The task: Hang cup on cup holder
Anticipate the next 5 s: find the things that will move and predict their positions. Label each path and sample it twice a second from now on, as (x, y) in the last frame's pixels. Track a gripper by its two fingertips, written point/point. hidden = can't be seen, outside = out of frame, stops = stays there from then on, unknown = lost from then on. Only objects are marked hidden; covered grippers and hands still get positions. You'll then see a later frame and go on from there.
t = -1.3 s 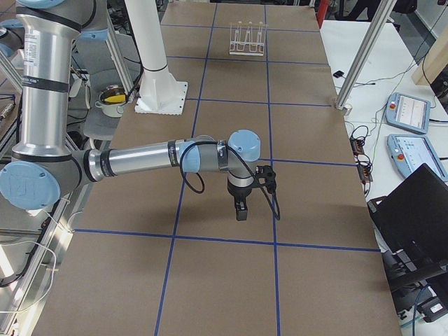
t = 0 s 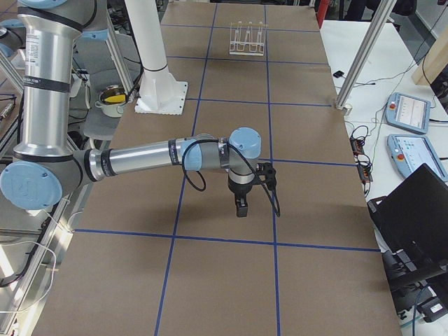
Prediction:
light blue cup: hidden hidden hidden (231, 162) (231, 162) (231, 162) (231, 162) (233, 154) (236, 145) (237, 140) hidden
robot's right gripper: (236, 192)/(240, 215) (239, 176)/(243, 196) (236, 159)/(238, 178) (230, 149)/(231, 167) (228, 151)/(230, 168) (228, 156)/(230, 172) (228, 159)/(230, 175) (226, 163)/(226, 167) (229, 155)/(229, 156) (240, 133)/(240, 134) (249, 109)/(249, 110)

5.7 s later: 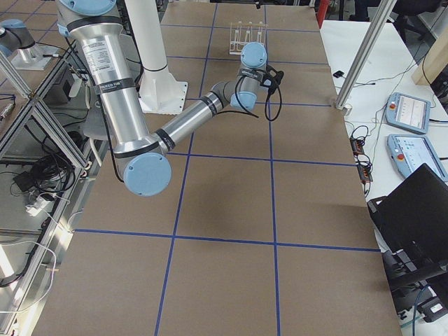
light blue cup: hidden hidden hidden (243, 52) (234, 39) (233, 34) (231, 29) (228, 25) stops
robot's left gripper: (260, 6)/(257, 10) (257, 17)/(257, 17) (252, 29)/(255, 26) (247, 38)/(251, 31) (245, 38)/(250, 29) (239, 32)/(247, 19) (232, 30)/(239, 14) (228, 31)/(235, 14) (223, 30)/(230, 13) stops
robot's right gripper: (256, 84)/(256, 85) (253, 69)/(252, 70) (246, 65)/(245, 66) (238, 59)/(238, 60) (228, 46)/(228, 47) (227, 40)/(226, 41) (227, 36)/(226, 37) (222, 32)/(221, 33) stops

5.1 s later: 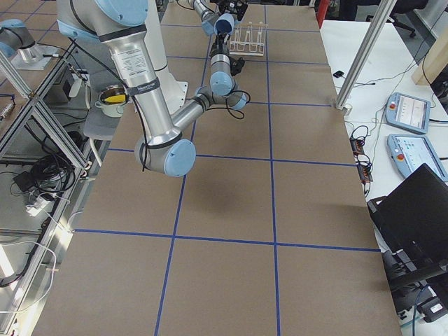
light blue cup: (225, 24) (224, 25) (224, 26) (236, 26) (250, 25) (262, 20) (274, 16) (270, 16) (264, 17) (263, 20) (262, 23)
robot's left gripper: (221, 30)/(229, 12) (221, 30)/(228, 14) (220, 30)/(226, 17) (228, 26)/(233, 13) (247, 26)/(250, 15) (266, 19)/(268, 13) (272, 12)/(273, 12) (266, 10)/(266, 13) (263, 10)/(263, 15) (264, 12)/(264, 18) (263, 17)/(262, 23)
robot's right gripper: (219, 32)/(219, 33) (219, 32)/(218, 33) (226, 29)/(220, 39) (236, 32)/(229, 49) (244, 67)/(243, 86) (257, 102)/(260, 121) (270, 127)/(275, 146) (278, 142)/(285, 162) (274, 148)/(280, 168) (264, 150)/(272, 169) (261, 151)/(269, 170)

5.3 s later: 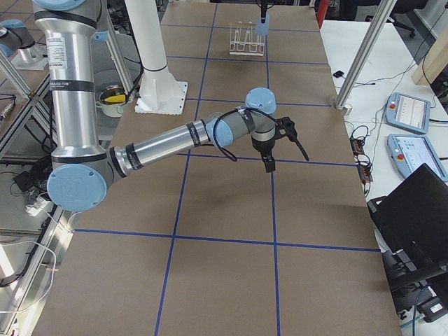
light blue cup: (262, 24) (260, 29) (259, 33) (259, 36) (259, 40) stops
robot's left gripper: (262, 18)/(261, 23) (260, 20)/(260, 26) (259, 25)/(258, 31) (257, 28)/(256, 34) (256, 29)/(255, 35) (257, 27)/(255, 34) (262, 11)/(259, 18) outside outside outside outside
robot's right gripper: (261, 151)/(269, 170) (260, 152)/(268, 171) (260, 152)/(268, 171) (261, 152)/(268, 171) (261, 152)/(268, 171) (261, 152)/(268, 171) (264, 156)/(271, 176) (264, 164)/(270, 185) (259, 170)/(264, 191) stops

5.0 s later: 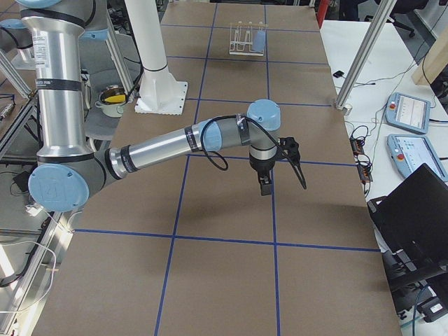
robot's right gripper: (259, 171)/(264, 193) (258, 174)/(262, 196) (251, 178)/(255, 200) (249, 178)/(254, 201) (245, 180)/(249, 203) (243, 181)/(247, 203) (243, 182)/(247, 205) (244, 186)/(247, 209) stops

